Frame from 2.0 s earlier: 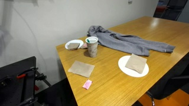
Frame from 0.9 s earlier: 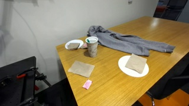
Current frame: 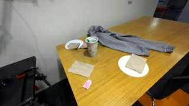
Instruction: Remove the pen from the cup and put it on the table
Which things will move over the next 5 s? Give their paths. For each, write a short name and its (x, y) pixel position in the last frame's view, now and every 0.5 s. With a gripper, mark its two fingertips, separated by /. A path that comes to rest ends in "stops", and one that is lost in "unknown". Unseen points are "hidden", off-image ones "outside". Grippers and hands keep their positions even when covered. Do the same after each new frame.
gripper: outside outside outside outside (81, 8)/(83, 2) (86, 18)/(87, 12) (87, 26)/(87, 20) (87, 27)/(88, 21) (87, 29)/(88, 22) (87, 32)/(91, 25) (87, 34)/(94, 28)

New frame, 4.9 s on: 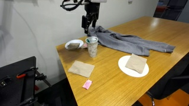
gripper: (87, 33)/(93, 27) (87, 36)/(94, 30) (87, 36)/(94, 31) (87, 37)/(94, 31) (88, 37)/(92, 35) (88, 38)/(90, 37) (88, 39)/(90, 38) (89, 40)/(92, 38) (91, 41)/(93, 39) (91, 42)/(93, 40) (91, 43)/(93, 41)

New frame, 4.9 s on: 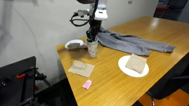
gray pen with green cap: (91, 47) (91, 47) (91, 47) (91, 47) (91, 47) (92, 47) (92, 47) (92, 47) (92, 47) (93, 45) (92, 40)
gripper: (91, 42)/(93, 41) (91, 43)/(93, 41) (90, 43)/(92, 42) (90, 43)/(92, 42) (90, 43)/(92, 42) (90, 43)/(92, 41) (89, 44)/(91, 42) (89, 43)/(90, 42) (89, 43)/(90, 42) (90, 40)/(91, 39) (89, 34)/(90, 33)

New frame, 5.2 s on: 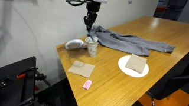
gray pen with green cap: (92, 37) (88, 29) (80, 23) (79, 25) (81, 29) (87, 34) (89, 39) (89, 40) (90, 40) (90, 44) (92, 51)
gripper: (88, 30)/(89, 30) (85, 22)/(86, 21) (76, 15)/(78, 15) (74, 17)/(75, 16) (77, 20)/(78, 19) (83, 27)/(84, 26) (86, 34)/(86, 33) (86, 35)/(86, 34) (86, 36)/(86, 35) (88, 40)/(88, 39) (89, 49)/(88, 48)

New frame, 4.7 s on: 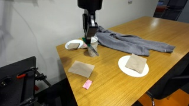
gray pen with green cap: (91, 47) (93, 55) (95, 61) (98, 63) (102, 62) (106, 60) hidden hidden (124, 77) (125, 77) (126, 76)
gripper: (88, 44)/(88, 42) (91, 53)/(90, 52) (94, 60)/(93, 58) (99, 62)/(97, 60) (100, 61)/(98, 60) (108, 60)/(106, 59) (106, 64)/(104, 62) (106, 68)/(101, 65) (111, 68)/(98, 61) (114, 60)/(98, 53) (110, 51)/(94, 45)

